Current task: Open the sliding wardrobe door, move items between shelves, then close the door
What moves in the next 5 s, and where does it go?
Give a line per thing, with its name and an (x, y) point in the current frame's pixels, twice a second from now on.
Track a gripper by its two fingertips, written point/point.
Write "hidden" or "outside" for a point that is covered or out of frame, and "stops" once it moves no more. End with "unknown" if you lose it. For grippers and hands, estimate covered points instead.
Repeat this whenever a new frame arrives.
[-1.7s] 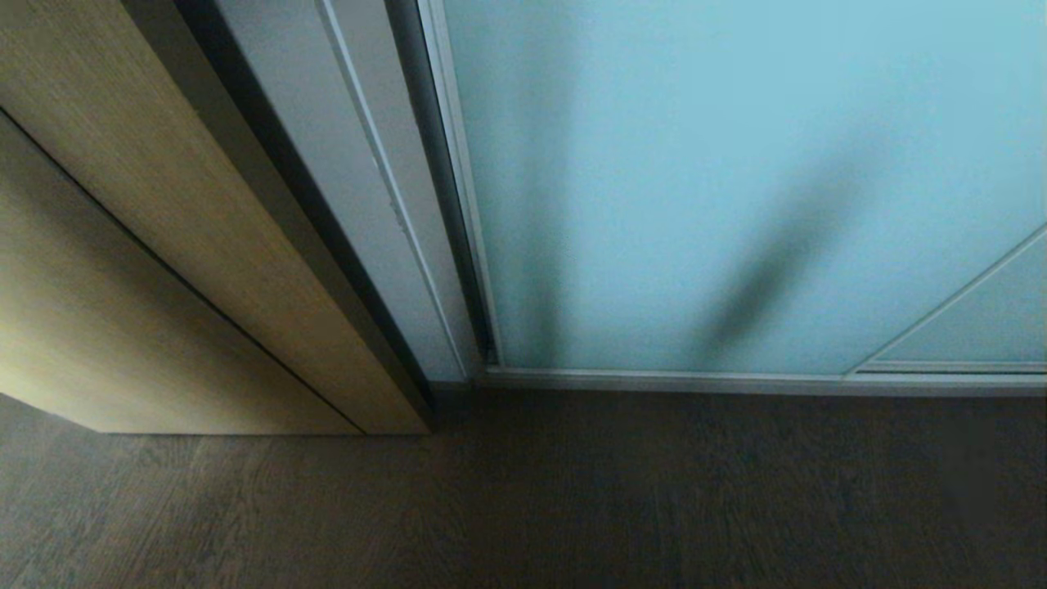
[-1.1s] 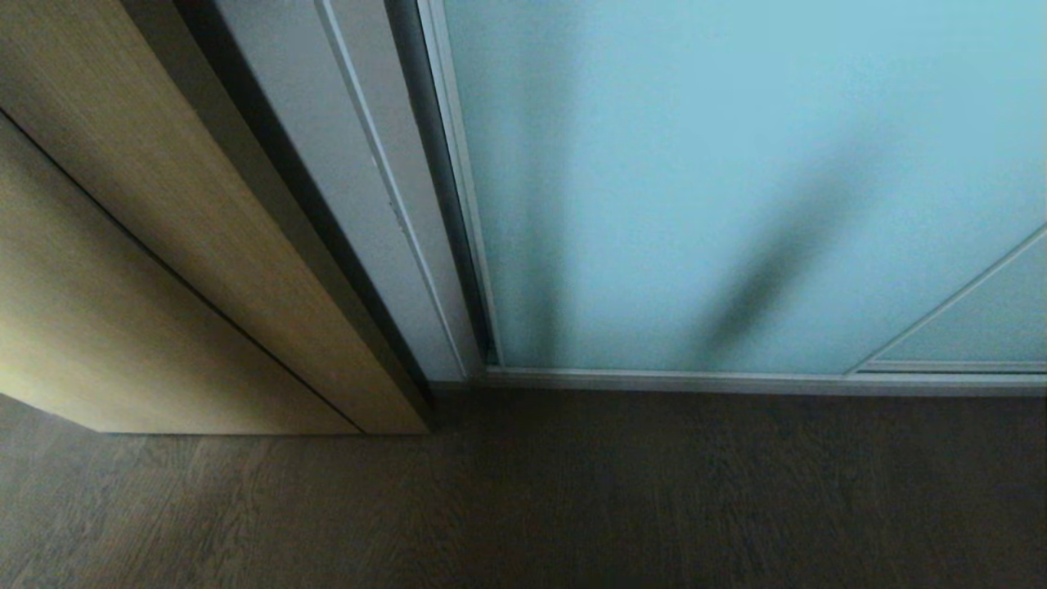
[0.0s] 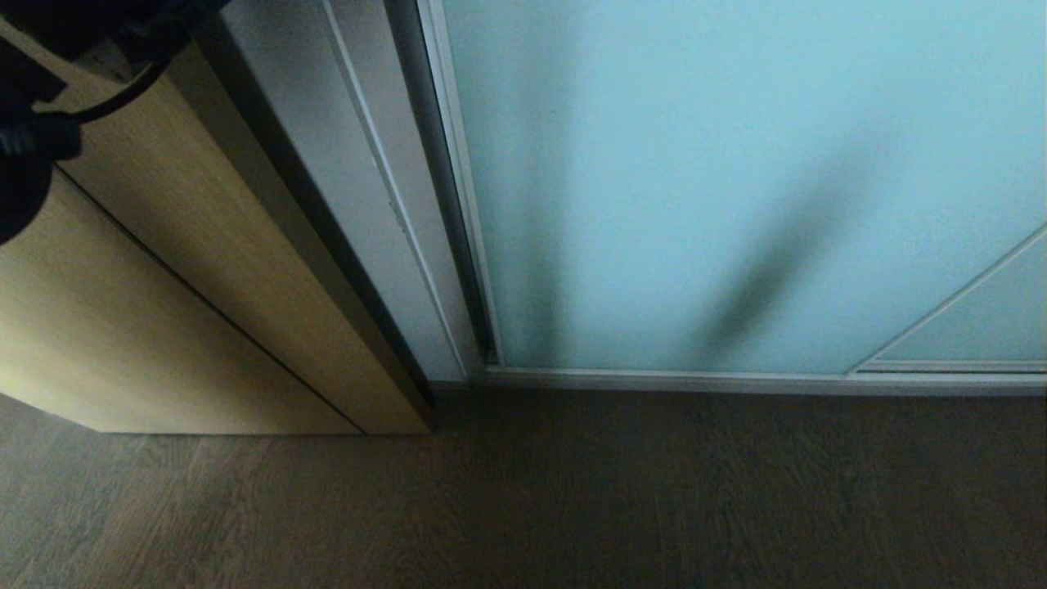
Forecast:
frosted glass sliding door: (736, 173) (736, 173) (736, 173) (736, 173) (736, 173) (736, 173) (741, 174) (760, 175) (773, 176) (782, 177) (786, 178)

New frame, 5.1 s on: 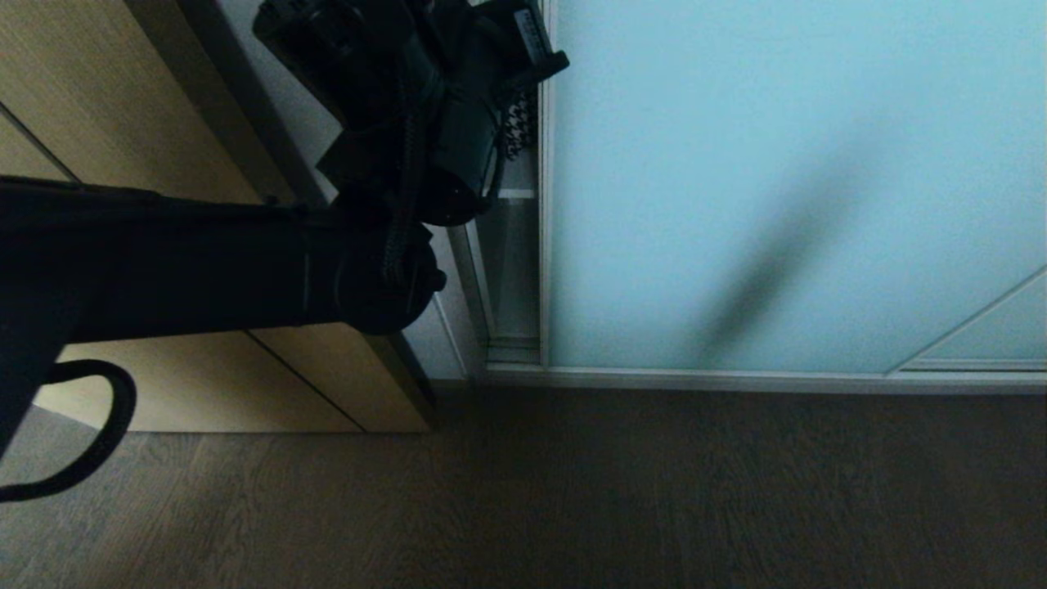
frosted glass sliding door: (787, 178) (789, 178) (794, 179) (825, 187) (855, 195) (882, 204) (901, 214) (915, 223) (926, 232) (933, 238) (938, 243)
left gripper: (520, 0)/(507, 0) (530, 31)/(518, 32) (550, 61)/(539, 65) (641, 92)/(629, 95) (707, 115)/(695, 118) outside outside outside outside outside outside

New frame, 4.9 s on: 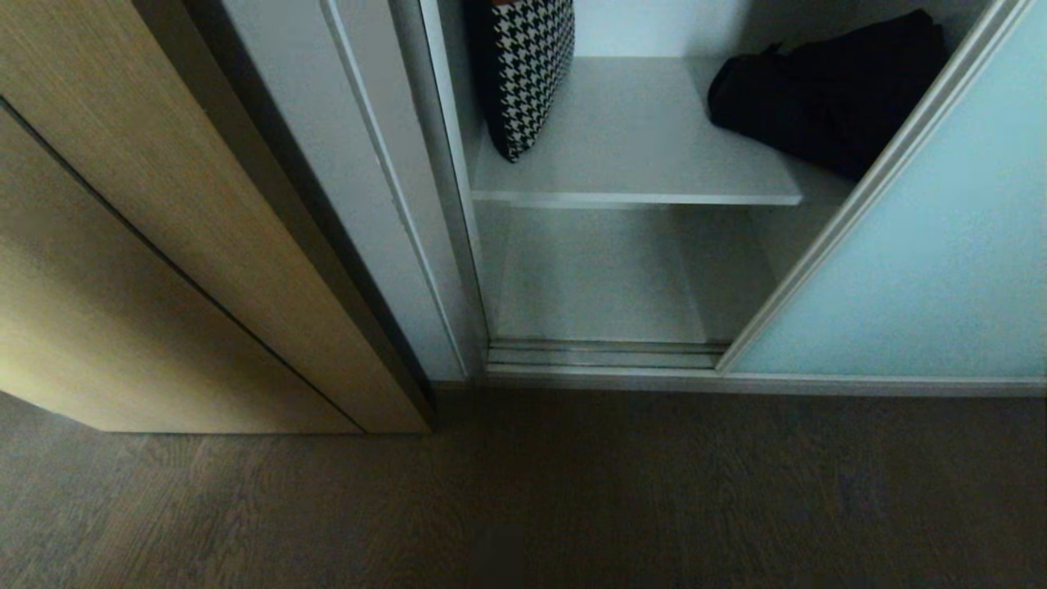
right gripper: outside outside outside outside outside outside outside (1007, 76)/(1018, 64) (986, 73)/(995, 61) (979, 74)/(989, 62) (988, 72)/(998, 61)

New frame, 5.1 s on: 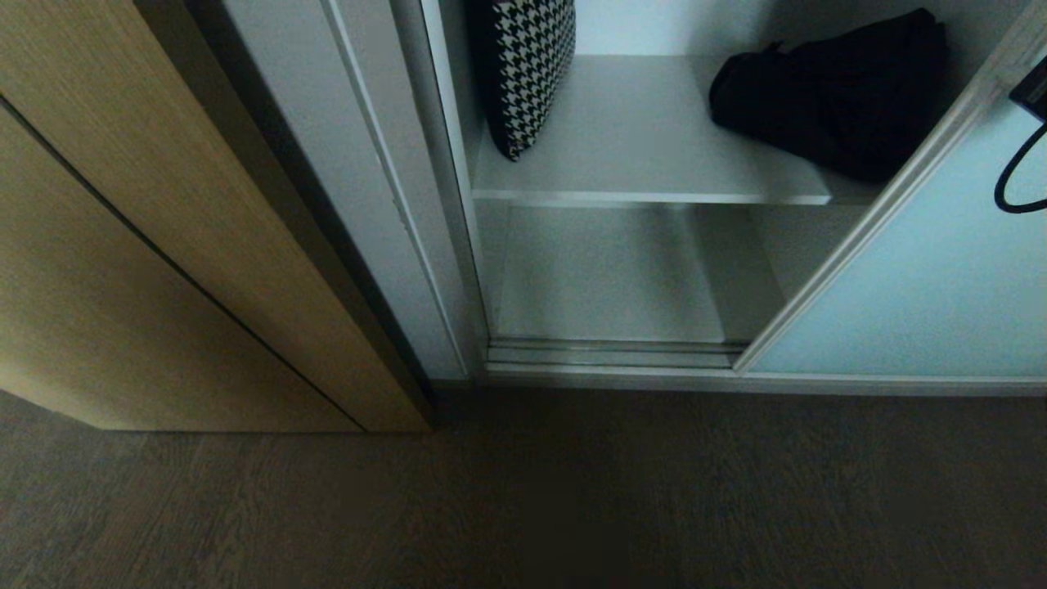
frosted glass sliding door: (946, 250) (958, 279) (969, 301) (977, 314) (982, 321) (984, 325) (985, 326) (985, 326) (985, 326) (988, 353) (994, 399)
right gripper: (990, 72)/(1000, 61) (1030, 104)/(1039, 93) outside (1037, 272)/(1045, 262) outside outside outside outside outside outside outside

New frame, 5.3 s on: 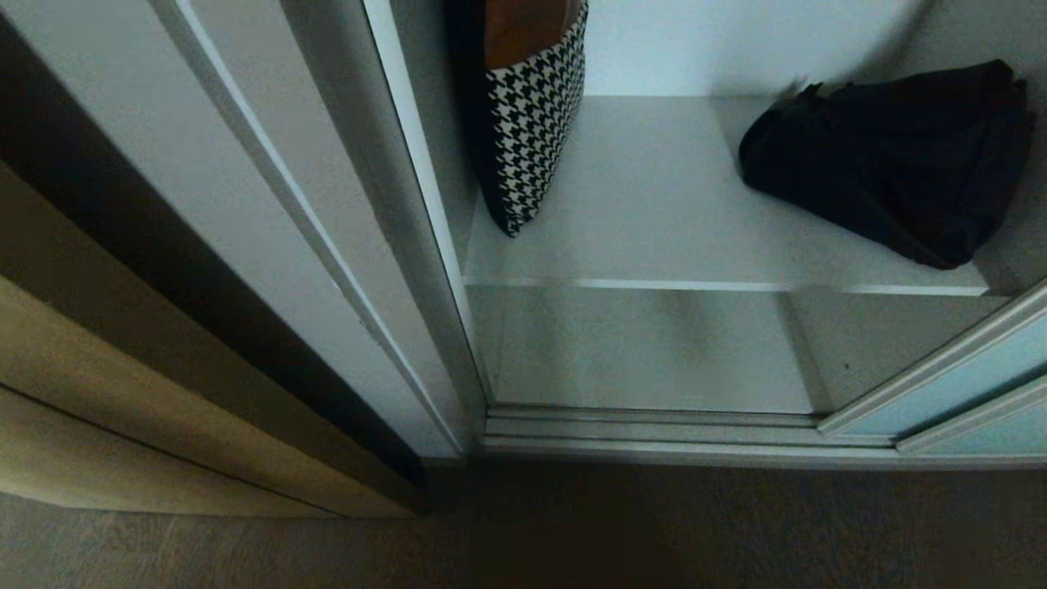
right gripper: outside outside outside outside outside outside outside outside (975, 177)/(985, 164) (955, 170)/(964, 158) (932, 161)/(941, 151)

